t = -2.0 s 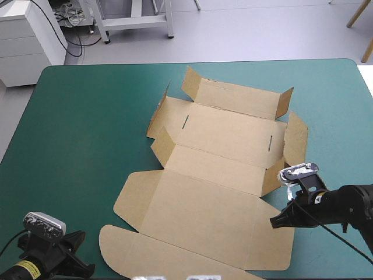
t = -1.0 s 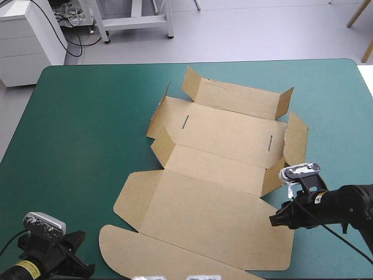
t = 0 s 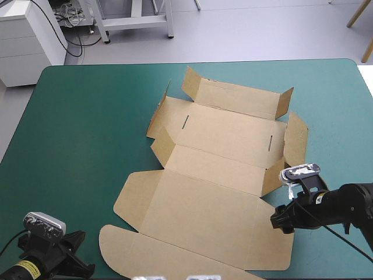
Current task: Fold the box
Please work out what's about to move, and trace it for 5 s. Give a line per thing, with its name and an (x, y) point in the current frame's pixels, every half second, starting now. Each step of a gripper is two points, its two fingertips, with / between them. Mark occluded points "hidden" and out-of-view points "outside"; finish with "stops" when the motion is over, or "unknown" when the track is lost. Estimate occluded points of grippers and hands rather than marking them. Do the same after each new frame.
brown cardboard box: (212, 183) (212, 183) (212, 183) (212, 183) (212, 183) (212, 183) (212, 183) (213, 184) (209, 182) (203, 178) (196, 175)
right gripper: (272, 214)/(280, 229) (285, 168)/(291, 184) (277, 142)/(285, 157) (273, 135)/(281, 149) (271, 142)/(280, 157) (271, 158)/(290, 163) (265, 174)/(290, 177) (266, 178)/(279, 180) (260, 169)/(263, 169) (244, 155)/(248, 154) (229, 141)/(232, 139)

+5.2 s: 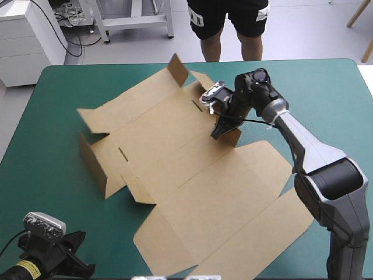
brown cardboard box: (194, 173) (178, 185) (169, 195) stops
left gripper: (84, 234)/(94, 269) (84, 234)/(94, 269) (84, 234)/(94, 269) (84, 234)/(94, 269) (84, 234)/(94, 269) (84, 234)/(94, 269) (84, 234)/(94, 269) (84, 234)/(94, 269) (85, 234)/(95, 268) (92, 209)/(103, 234) (99, 169)/(103, 180)
right gripper: (223, 135)/(226, 134) (197, 139)/(199, 137) (177, 144)/(177, 142) (173, 146)/(174, 141) (171, 145)/(173, 140) (192, 128)/(194, 119) (258, 117)/(261, 122) (292, 162)/(295, 168) (293, 204)/(296, 211) (293, 201)/(296, 208) (293, 200)/(295, 207)

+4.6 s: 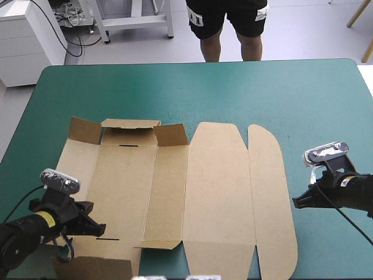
left gripper: (93, 205)/(105, 229) (100, 163)/(103, 172) (75, 147)/(75, 150) (32, 148)/(33, 151) (31, 156)/(32, 160) (32, 156)/(33, 166) (35, 158)/(44, 169) (53, 177)/(52, 184) (71, 195)/(61, 199) (79, 196)/(68, 201) (80, 199)/(72, 203)

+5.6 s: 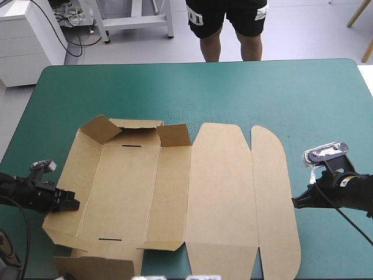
brown cardboard box: (173, 196) (171, 195) (175, 189) (187, 189) (200, 191) (214, 193) (215, 194) stops
left gripper: (79, 203)/(76, 206) (77, 195)/(74, 199) (93, 168)/(90, 172) (118, 147)/(115, 150) (145, 129)/(142, 129) (172, 110)/(170, 109) (179, 114)/(175, 112) (181, 118)/(177, 117) (181, 118)/(177, 117) (181, 118)/(177, 117) (183, 121)/(179, 119)
right gripper: (292, 200)/(295, 207) (292, 200)/(295, 207) (292, 200)/(295, 207) (292, 200)/(295, 207) (292, 200)/(295, 208) (292, 201)/(295, 208) (292, 201)/(295, 208) (292, 199)/(295, 207) (290, 195)/(294, 206) (291, 172)/(297, 186) (291, 125)/(297, 139)

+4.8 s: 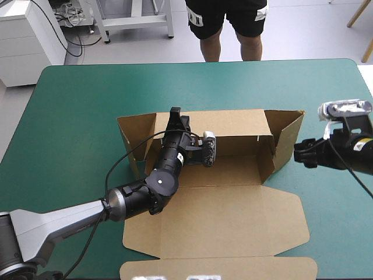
right gripper: (295, 147)/(300, 162) (287, 102)/(294, 114) (284, 105)/(292, 116) (282, 108)/(290, 119) (282, 127)/(291, 138) (277, 151)/(285, 163) (273, 167)/(280, 180) (263, 166)/(272, 182) (263, 157)/(268, 173) (260, 159)/(263, 170) (254, 164)/(258, 168)

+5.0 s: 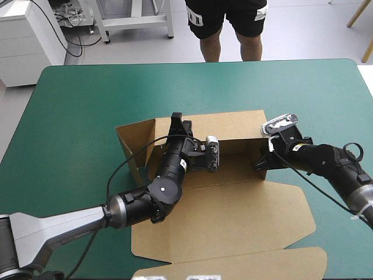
brown cardboard box: (216, 194) (216, 194) (214, 194) (216, 194) (217, 193) (219, 187) (221, 182) stops
left gripper: (182, 123)/(178, 120) (187, 124)/(179, 117) (202, 126)/(191, 122) (218, 141)/(203, 139) (195, 119)/(152, 117) (141, 117)/(120, 120) (92, 117)/(91, 123) (85, 124)/(84, 129) (78, 126)/(78, 131) (81, 126)/(81, 130) (81, 126)/(81, 130)
right gripper: (254, 164)/(258, 168) (253, 163)/(256, 167) (250, 161)/(253, 165) (252, 154)/(256, 158) (251, 143)/(256, 145) (250, 131)/(255, 132) (249, 120)/(253, 120) (250, 116)/(258, 116) (248, 103)/(261, 106) (247, 117)/(257, 116) (246, 122)/(258, 120)

